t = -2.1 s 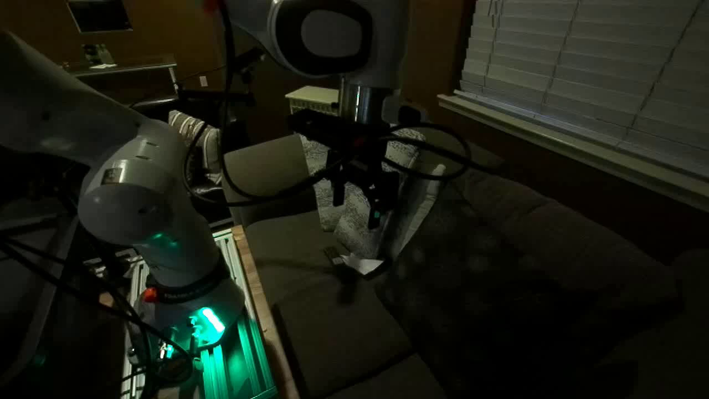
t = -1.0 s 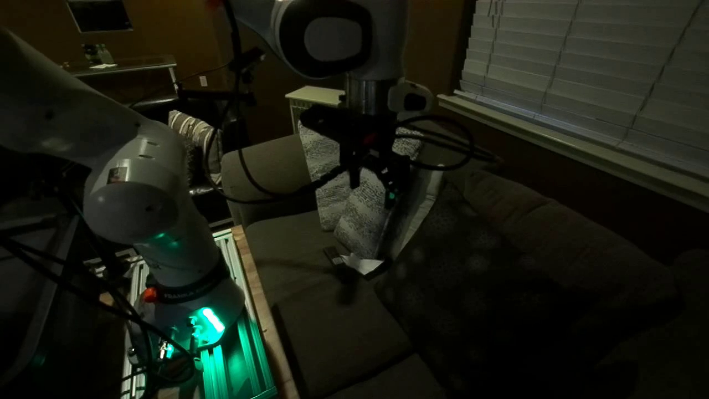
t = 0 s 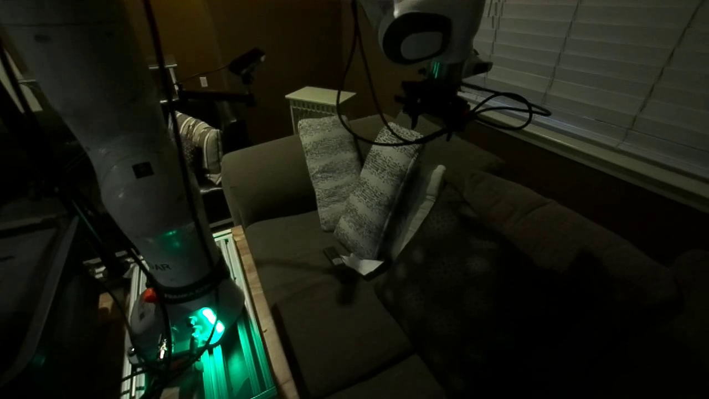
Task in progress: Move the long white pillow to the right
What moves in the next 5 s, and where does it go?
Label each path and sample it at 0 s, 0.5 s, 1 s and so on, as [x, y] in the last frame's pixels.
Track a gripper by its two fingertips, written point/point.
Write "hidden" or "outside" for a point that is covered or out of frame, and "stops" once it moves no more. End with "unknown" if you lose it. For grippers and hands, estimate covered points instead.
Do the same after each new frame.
long white patterned pillow: [379, 194] [379, 194] [379, 194] [379, 194] [379, 194] [379, 194] [380, 193] [394, 187] [417, 181] [426, 181] [465, 184]
cream embroidered square pillow: [412, 214] [412, 214] [412, 214] [412, 214] [412, 214] [412, 214] [412, 214] [406, 210] [393, 207] stops
gripper: [448, 139]/[416, 128] [453, 143]/[422, 132] [443, 137]/[413, 129] [435, 141]/[409, 137] [432, 142]/[409, 139] [419, 153]/[403, 149] [415, 150]/[409, 149] [437, 138]/[432, 136] [473, 130]/[467, 128] [487, 130]/[481, 127] [555, 140]/[547, 135]

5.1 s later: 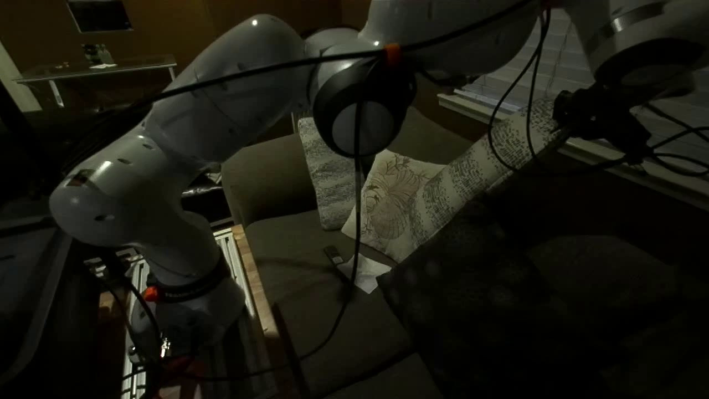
long white patterned pillow: [471, 184] [496, 185] [531, 195] [574, 227] [586, 236] stops
dark dotted pillow: [480, 303] [482, 307] [487, 313] [495, 325] [500, 331] stops
gripper: [566, 143]/[558, 138] [582, 148]/[574, 141] [628, 165]/[620, 157] outside outside outside/[685, 132] [674, 180]/[628, 153] [628, 167]/[585, 145] [529, 160]/[498, 146] [488, 159]/[459, 146] [491, 163]/[459, 153]

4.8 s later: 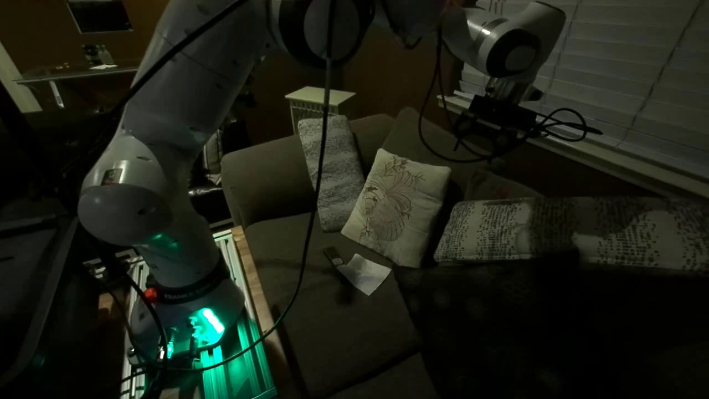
gripper: [489, 163]/[458, 151] [490, 166]/[458, 157] [452, 198]/[423, 193] [467, 218]/[437, 222] [474, 203]/[448, 216] [475, 187]/[453, 204] [470, 201]/[447, 215] [470, 205]/[449, 219] [472, 201]/[462, 210] [477, 188]/[473, 193] [517, 148]/[512, 153]

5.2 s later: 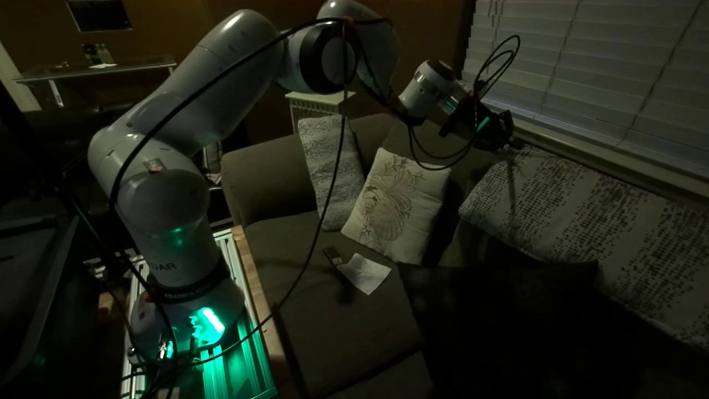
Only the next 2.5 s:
gripper: [518, 148]/[513, 152] [533, 127]/[528, 132] [571, 88]/[567, 94] [565, 103]/[561, 109] [565, 98]/[557, 110] [552, 49]/[539, 68]

